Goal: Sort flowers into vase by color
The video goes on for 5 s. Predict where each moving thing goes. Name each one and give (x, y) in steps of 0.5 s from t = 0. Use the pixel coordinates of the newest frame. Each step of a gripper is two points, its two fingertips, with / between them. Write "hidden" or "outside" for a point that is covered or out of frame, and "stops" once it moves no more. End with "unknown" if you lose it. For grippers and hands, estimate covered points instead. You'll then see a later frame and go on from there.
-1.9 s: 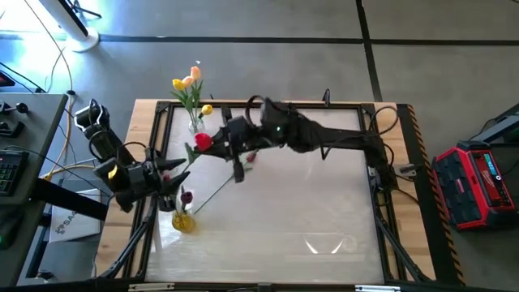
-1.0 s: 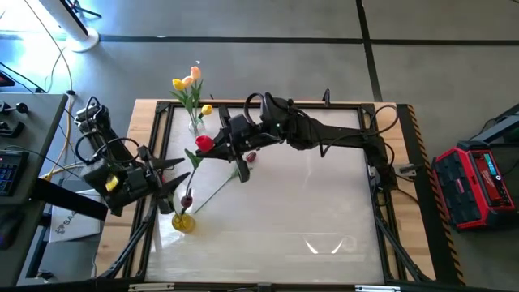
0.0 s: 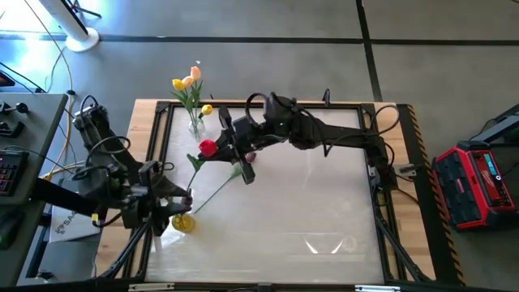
red tulip: (200, 162) (217, 159) (218, 161) (218, 160) (196, 153) (150, 161) (133, 179) (149, 198) (150, 188) (153, 178) (155, 189)
robot's left gripper: (189, 195)/(191, 207) (204, 182)/(204, 194) (218, 163)/(217, 177) (221, 166)/(221, 169) (206, 157)/(206, 157) (170, 165)/(170, 165) (157, 201)/(157, 201) (161, 205)/(161, 205) (166, 204)/(166, 204) (164, 188)/(164, 188) (169, 199)/(169, 199)
robot's right gripper: (200, 157)/(200, 157) (218, 153)/(218, 153) (219, 156)/(219, 156) (219, 157)/(219, 156) (220, 138)/(222, 124) (236, 146)/(239, 136) (248, 155)/(252, 147) (260, 152)/(263, 145) (254, 144)/(256, 137) (275, 118)/(275, 111) (287, 128)/(288, 121)

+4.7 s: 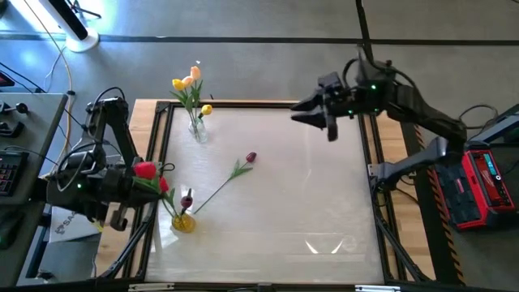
red tulip: (153, 182) (157, 193) (161, 203) (164, 212) (172, 214) (179, 221) stops
robot's left gripper: (164, 194)/(164, 194) (169, 204)/(169, 204) (169, 212)/(169, 212) (170, 215)/(170, 215) (174, 217)/(174, 218) (175, 215)/(173, 223) (160, 212)/(155, 222) (160, 173)/(155, 181) (165, 148)/(162, 156) (167, 138)/(166, 146) (170, 135)/(170, 142)
robot's right gripper: (289, 117)/(289, 110) (287, 132)/(290, 125) (292, 140)/(295, 133) (291, 135)/(294, 129) (270, 149)/(275, 141) (251, 169)/(259, 161) (238, 176)/(245, 167) (239, 167)/(245, 157) (241, 162)/(244, 152) (236, 168)/(238, 158) (240, 177)/(240, 167)

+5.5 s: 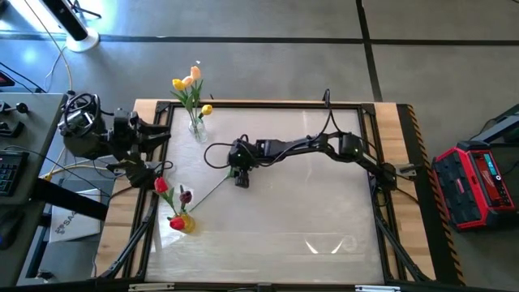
dark purple tulip: (228, 176) (233, 177) (246, 181) (248, 179) (246, 178) (253, 177) (261, 175) (261, 189) (260, 198) (260, 185) (259, 173)
robot's left gripper: (170, 128)/(172, 135) (170, 128)/(172, 134) (170, 125)/(172, 131) (170, 124)/(172, 129) (169, 122)/(172, 127) (169, 117)/(172, 122) (185, 137)/(188, 144) (201, 155)/(202, 165) (200, 152)/(200, 162) (226, 167)/(226, 177) (240, 165)/(240, 175)
robot's right gripper: (232, 177)/(233, 168) (241, 177)/(242, 168) (255, 179)/(256, 174) (263, 172)/(261, 167) (264, 170)/(263, 169) (277, 159)/(277, 159) (268, 173)/(268, 173) (268, 195)/(268, 195) (268, 200)/(269, 200) (270, 193)/(270, 193) (274, 173)/(274, 173)

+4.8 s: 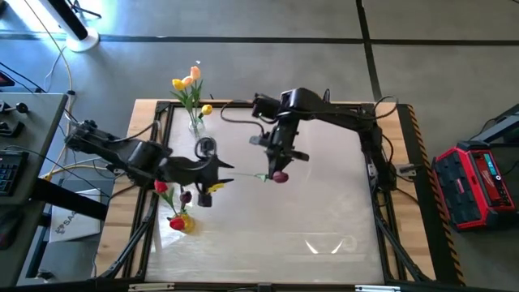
dark purple tulip: (261, 176) (257, 168) (255, 167) (248, 165) (247, 160) (230, 139) (191, 131) (151, 136) (129, 146) (134, 163) (145, 180)
robot's left gripper: (232, 166)/(232, 176) (252, 162)/(252, 171) (250, 161)/(250, 166) (247, 164)/(247, 164) (249, 163)/(249, 163) (235, 142)/(235, 142) (204, 143)/(204, 143) (166, 143)/(166, 143) (134, 151)/(134, 151) (142, 180)/(142, 180) (152, 190)/(152, 190)
robot's right gripper: (272, 180)/(272, 180) (268, 171)/(269, 171) (267, 169)/(268, 169) (252, 155)/(252, 155) (233, 127)/(235, 128) (263, 86)/(263, 82) (273, 95)/(275, 90) (268, 104)/(269, 101) (267, 115)/(271, 113) (258, 128)/(261, 127) (260, 146)/(263, 144)

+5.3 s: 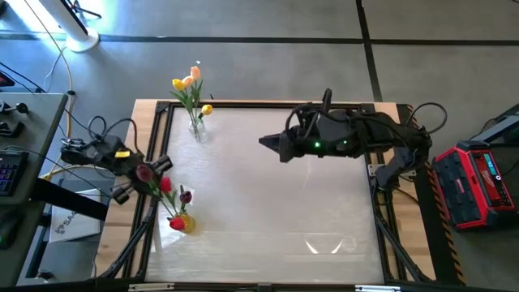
red tulip: (178, 222) (178, 221) (178, 222) (178, 223) (178, 224) (172, 230) (161, 239) stops
dark purple tulip: (156, 190) (161, 199) (159, 198) (158, 198) (156, 198) (170, 201) (170, 207) stops
robot's left gripper: (162, 197)/(162, 197) (164, 205)/(164, 206) (168, 203)/(163, 207) (162, 199)/(152, 205) (166, 193)/(154, 201) (185, 190)/(173, 200) (178, 184)/(162, 196) (185, 162)/(177, 175) (196, 139)/(195, 144) (189, 125)/(189, 125) (198, 126)/(199, 127)
robot's right gripper: (261, 140)/(264, 139) (256, 133)/(260, 132) (255, 138)/(258, 137) (256, 141)/(258, 139) (255, 141)/(258, 140) (251, 142)/(255, 140) (241, 151)/(245, 149) (265, 132)/(270, 126) (285, 125)/(287, 123) (298, 125)/(299, 124) (298, 135)/(298, 134)

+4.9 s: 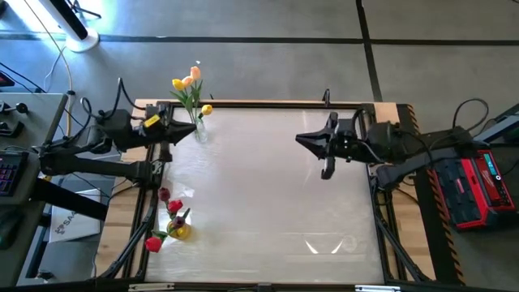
robot's left gripper: (196, 126)/(196, 126) (206, 131)/(206, 131) (212, 129)/(212, 129) (203, 137)/(203, 137) (202, 140)/(202, 140) (192, 141)/(192, 141) (196, 144)/(196, 144) (196, 148)/(196, 148) (198, 153)/(198, 153) (203, 158)/(203, 158) (204, 167)/(204, 167)
robot's right gripper: (296, 136)/(296, 135) (324, 124)/(324, 123) (334, 110)/(334, 110) (333, 127)/(333, 127) (309, 130)/(309, 130) (341, 123)/(341, 123) (348, 128)/(348, 128) (334, 148)/(334, 148) (328, 158)/(328, 158) (326, 161)/(326, 161) (326, 162)/(326, 162)

